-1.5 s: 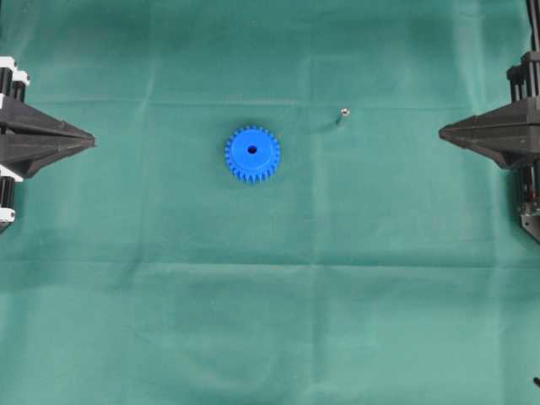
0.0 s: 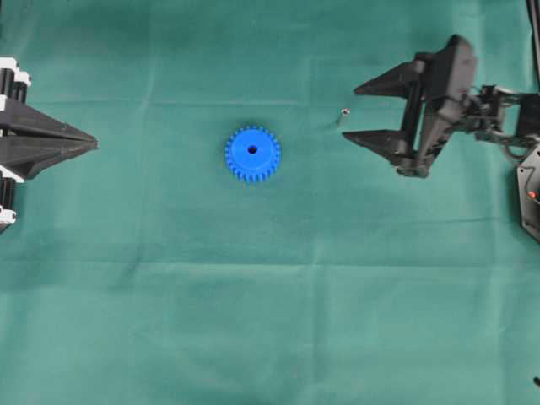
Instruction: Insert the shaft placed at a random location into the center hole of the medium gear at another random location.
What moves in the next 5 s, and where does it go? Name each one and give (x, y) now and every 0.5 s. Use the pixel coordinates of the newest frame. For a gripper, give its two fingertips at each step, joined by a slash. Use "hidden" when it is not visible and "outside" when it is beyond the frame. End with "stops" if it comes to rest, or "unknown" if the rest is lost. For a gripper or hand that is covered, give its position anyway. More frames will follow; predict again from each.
small metal shaft: (343, 117) (343, 117) (343, 117) (343, 117) (343, 107) (338, 99) (307, 110) (258, 132) (245, 137) stops
robot's right gripper: (342, 140)/(353, 92) (333, 142)/(344, 99) (336, 129)/(345, 100) (339, 119)/(341, 112) (342, 106)/(344, 99) (349, 95)/(351, 88) (308, 111)/(309, 103) (247, 138)/(248, 131) (238, 139)/(239, 132) (238, 145)/(239, 138) (239, 138)/(240, 130)

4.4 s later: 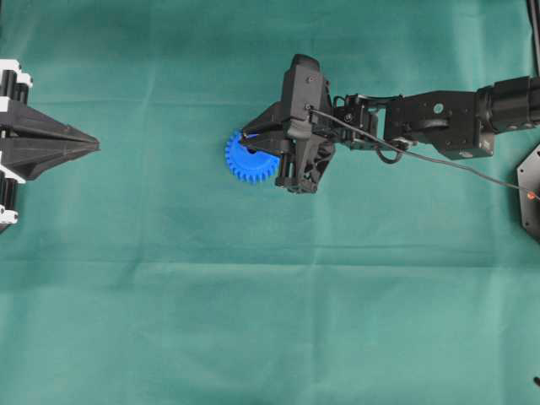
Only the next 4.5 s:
small metal shaft: (245, 142) (245, 138) (251, 140) (252, 147) (252, 150) stops
robot's right gripper: (238, 145)/(239, 138) (239, 141)/(239, 133) (245, 143)/(245, 135) (245, 150)/(246, 143) (246, 154)/(247, 147) (246, 155)/(247, 148) (245, 165)/(248, 138) (243, 176)/(249, 130) (243, 162)/(249, 111) (264, 158)/(270, 106)

